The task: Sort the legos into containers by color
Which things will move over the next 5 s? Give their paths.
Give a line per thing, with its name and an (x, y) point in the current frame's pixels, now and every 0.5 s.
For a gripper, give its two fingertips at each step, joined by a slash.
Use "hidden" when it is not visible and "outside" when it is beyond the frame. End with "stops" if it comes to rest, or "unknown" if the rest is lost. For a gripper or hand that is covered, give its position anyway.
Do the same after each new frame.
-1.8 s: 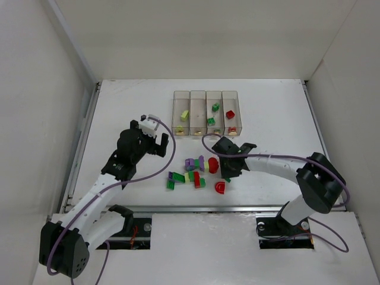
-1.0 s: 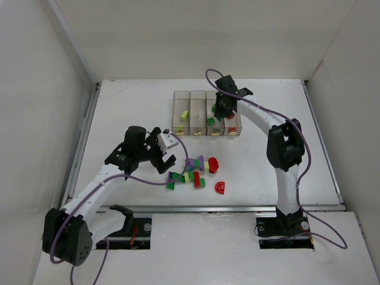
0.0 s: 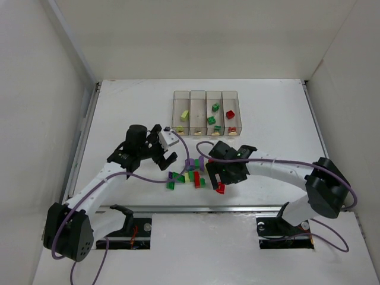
red arch brick: (220, 188) (220, 188) (227, 170) (240, 110) (236, 111) hidden hidden hidden hidden hidden hidden
red oval brick: (213, 165) hidden (213, 165) (213, 165) (213, 165) (213, 165) (213, 165) (213, 165) (213, 165) (213, 164) (218, 143)
lime square brick: (206, 166) hidden (206, 166) (206, 166) (206, 166) (206, 166) (206, 166) (206, 166) (206, 166) (206, 165) (211, 144)
purple scalloped brick: (201, 163) (201, 163) (201, 163) (201, 163) (201, 163) (201, 163) (201, 163) (201, 163) (201, 163) (201, 163) (205, 143)
green square brick: (197, 163) (197, 163) (197, 163) (197, 163) (197, 163) (197, 163) (197, 163) (197, 163) hidden (197, 164) (200, 145)
robot's left gripper: (166, 140)/(176, 159) (165, 138)/(176, 157) (164, 138)/(176, 157) (164, 138)/(176, 157) (164, 139)/(176, 157) (166, 145)/(175, 165) (186, 149)/(187, 170) (189, 152)/(191, 168) (192, 159)/(194, 170) (192, 161)/(193, 166) (195, 141)/(197, 147)
robot's right gripper: (215, 188)/(233, 182) (214, 188)/(228, 184) (218, 174)/(228, 172) (237, 107)/(247, 106) (229, 109)/(246, 106) (218, 129)/(236, 123) (211, 160)/(227, 156) (211, 160)/(227, 156) (209, 160)/(225, 156) (209, 160)/(225, 156) (214, 144)/(227, 143)

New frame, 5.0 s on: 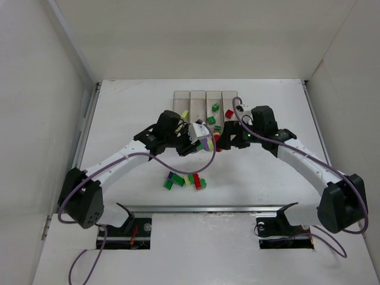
red oval brick: (218, 143) (219, 136) (219, 133) (225, 129) (232, 125) (231, 125) (224, 129) (212, 134) (209, 134) (217, 121) (229, 109)
lime square brick: (211, 144) (211, 138) (211, 137) (218, 133) (225, 128) (224, 127) (217, 132) (205, 137) hidden hidden hidden
purple scalloped brick: (205, 144) (205, 135) (205, 134) (202, 140) (195, 152) (189, 161) (189, 164) stops
green square brick: (200, 145) (200, 138) (201, 137) (197, 142) hidden hidden (185, 164) stops
robot's left gripper: (195, 143)/(197, 149) (195, 137)/(198, 143) (196, 135)/(198, 142) (189, 145)/(192, 151) (187, 147)/(189, 154) (177, 159)/(179, 166) (180, 139)/(187, 159) (202, 121)/(208, 144) (202, 131)/(205, 141) (201, 134)/(203, 141) (193, 141)/(196, 148)
robot's right gripper: (214, 145)/(227, 144) (217, 137)/(224, 134) (218, 136)/(220, 136) (226, 131)/(230, 131) (230, 126)/(234, 126) (229, 126)/(233, 127) (227, 128)/(231, 128) (208, 138)/(212, 138) (205, 136)/(209, 135) (206, 134)/(210, 134) (226, 104)/(232, 105)

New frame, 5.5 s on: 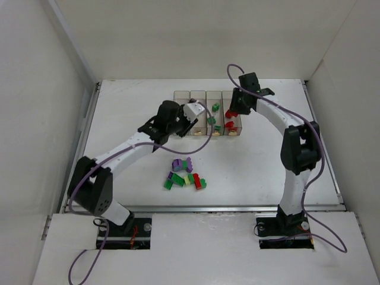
red oval brick: (233, 110) (227, 118) (227, 118) hidden hidden hidden hidden hidden hidden (227, 118) (227, 118)
purple scalloped brick: (189, 164) (189, 164) (189, 164) (189, 165) (190, 166) (192, 155) (197, 127) (202, 123) (203, 121) (212, 110) (217, 105)
green square brick: (185, 164) (185, 164) (185, 164) hidden hidden hidden (192, 131) (196, 127) (198, 125) (207, 113) (211, 109)
purple oval brick: (178, 165) (178, 165) (178, 165) hidden hidden hidden hidden (192, 128) (192, 127) hidden hidden
robot's left gripper: (186, 120)/(191, 125) (181, 102)/(186, 107) (171, 96)/(186, 110) (175, 153)/(178, 169) (178, 157)/(179, 170) (181, 159)/(182, 165) (187, 126)/(189, 133) (193, 124)/(195, 131) (192, 124)/(195, 132) (177, 133)/(180, 139) (182, 126)/(186, 130)
robot's right gripper: (230, 111)/(238, 112) (227, 103)/(244, 105) (222, 107)/(240, 105) (208, 140)/(226, 135) (208, 144)/(227, 139) (209, 140)/(227, 136) (206, 126)/(218, 120) (201, 130)/(208, 124) (202, 127)/(205, 125) (210, 116)/(214, 115) (213, 111)/(218, 111)

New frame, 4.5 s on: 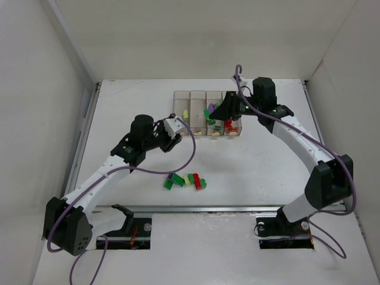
purple scalloped brick: (213, 109) (217, 105) (226, 102) (226, 103) (221, 104) (224, 107) hidden (229, 104) (238, 99) (236, 100) (206, 106)
green square brick: (207, 113) (211, 109) (220, 105) (221, 105) hidden hidden hidden hidden hidden (212, 128) (212, 128)
robot's left gripper: (177, 133)/(180, 139) (182, 126)/(186, 130) (196, 109)/(200, 114) (194, 108)/(205, 119) (202, 105)/(208, 125) (214, 104)/(218, 120) (216, 110)/(217, 116) (217, 110)/(218, 116) (210, 116)/(213, 121) (209, 106)/(218, 122) (159, 93)/(178, 101)
robot's right gripper: (210, 116)/(214, 115) (213, 111)/(218, 111) (223, 105)/(228, 106) (223, 106)/(229, 107) (218, 110)/(223, 110) (218, 115)/(222, 115) (218, 114)/(222, 114) (227, 109)/(232, 110) (234, 104)/(239, 105) (234, 105)/(238, 106) (203, 111)/(207, 112)

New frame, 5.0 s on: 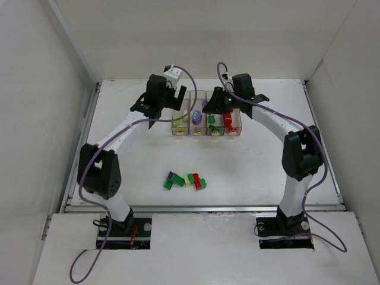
purple scalloped brick: (206, 106) (201, 119) (199, 126) stops
green and purple brick cluster: (173, 180) (173, 180) (173, 180) (173, 180) (173, 180) (168, 180) stops
red and green brick stack: (199, 182) (199, 182) (199, 182) (199, 182) (199, 182) (198, 181) (197, 175) (202, 166) stops
robot's left gripper: (161, 92)/(180, 99) (152, 117)/(171, 126) (177, 153)/(177, 174) (181, 164)/(177, 185) (178, 164)/(177, 185) (177, 163)/(177, 184) (177, 162)/(178, 183) (177, 161)/(178, 182) (167, 156)/(172, 177) stops
robot's right gripper: (204, 110)/(208, 111) (194, 107)/(205, 110) (202, 124)/(216, 124) (201, 179)/(215, 173) (196, 186)/(210, 179) (194, 183)/(201, 179) (192, 177)/(200, 172) (195, 168)/(208, 163) (188, 171)/(202, 164) (181, 178)/(193, 171) (182, 179)/(188, 176)

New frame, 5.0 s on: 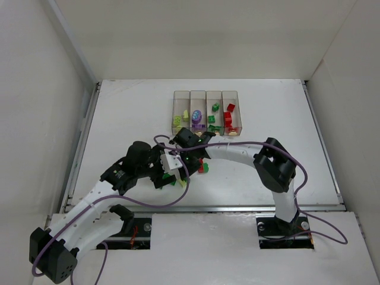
lime square brick: (182, 182) (185, 176) (189, 137) hidden hidden hidden hidden (180, 128) stops
green square brick: (185, 179) (190, 174) (195, 137) hidden hidden (214, 111) (217, 116) stops
robot's left gripper: (165, 156)/(171, 177) (167, 158)/(173, 179) (174, 141)/(182, 161) (183, 129)/(187, 141) (184, 130)/(187, 137) (180, 126)/(183, 132) (181, 110)/(184, 115) (175, 104)/(187, 120) (160, 109)/(175, 126) (164, 130)/(178, 149) (163, 132)/(177, 151)
robot's right gripper: (182, 179)/(187, 176) (185, 173)/(190, 170) (192, 134)/(197, 134) (187, 134)/(191, 134) (192, 128)/(197, 128) (213, 107)/(218, 107) (212, 105)/(228, 105) (214, 105)/(230, 104) (201, 165)/(216, 156) (198, 167)/(214, 161) (199, 171)/(207, 167)

